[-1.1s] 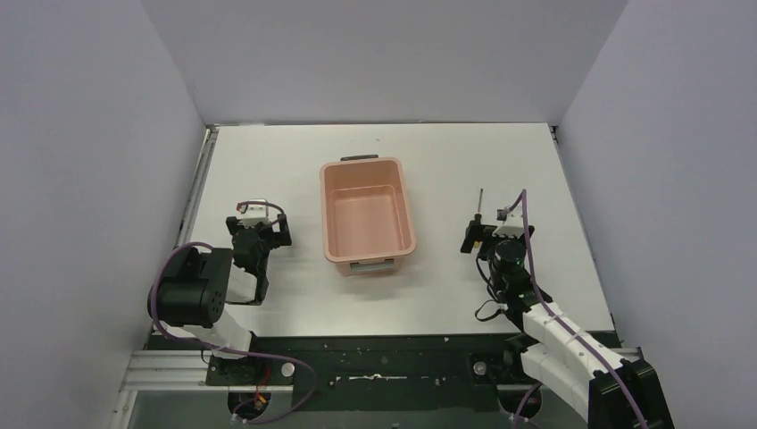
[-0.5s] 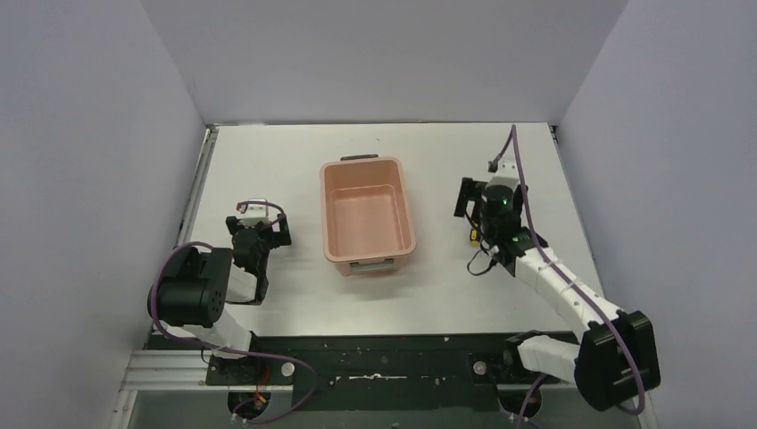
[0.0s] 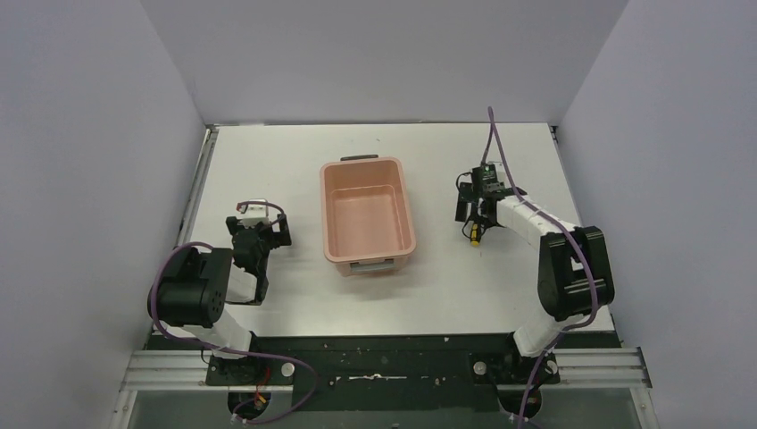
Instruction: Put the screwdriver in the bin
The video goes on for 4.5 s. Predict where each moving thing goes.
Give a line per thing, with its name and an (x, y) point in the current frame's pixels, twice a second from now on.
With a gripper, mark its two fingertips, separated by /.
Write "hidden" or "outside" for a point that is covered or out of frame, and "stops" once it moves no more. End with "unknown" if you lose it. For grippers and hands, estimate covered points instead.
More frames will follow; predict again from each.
screwdriver with black and yellow handle: (478, 218) (480, 216) (468, 205) (417, 182) (374, 204) hidden (375, 231) stops
right gripper: (460, 217)/(498, 220) (470, 222)/(493, 225) (463, 213)/(474, 214) (412, 192)/(424, 192) (370, 216)/(382, 214) (371, 237)/(383, 235) (352, 230)/(395, 224) (442, 154)/(500, 156) (499, 134)/(563, 140) (520, 140)/(585, 147)

